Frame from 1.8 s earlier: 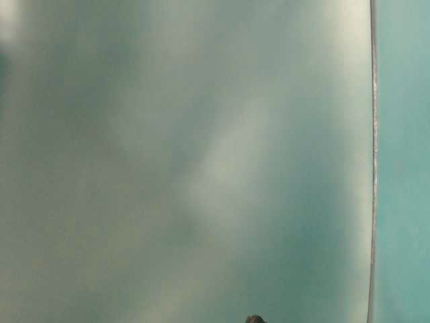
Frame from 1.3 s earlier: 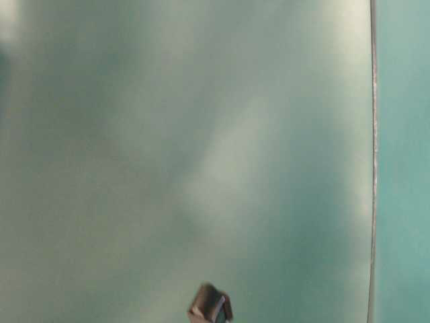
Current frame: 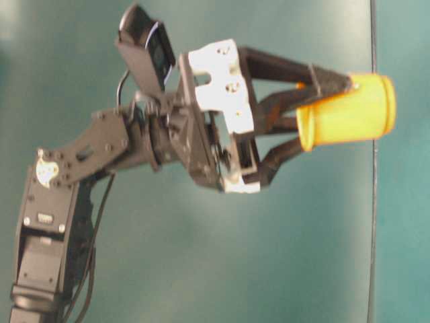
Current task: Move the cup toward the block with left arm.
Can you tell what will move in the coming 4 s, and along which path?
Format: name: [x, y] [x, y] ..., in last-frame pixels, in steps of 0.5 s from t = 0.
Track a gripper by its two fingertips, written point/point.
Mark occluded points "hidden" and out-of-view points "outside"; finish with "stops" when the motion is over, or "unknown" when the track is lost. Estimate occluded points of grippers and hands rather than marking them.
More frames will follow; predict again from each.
orange plastic cup: [345, 110] [339, 47] [353, 41] [355, 32] stops
black robot gripper: [353, 85]/[349, 99] [347, 16]/[345, 33] [363, 11]/[359, 28] [365, 2]/[361, 18] stops

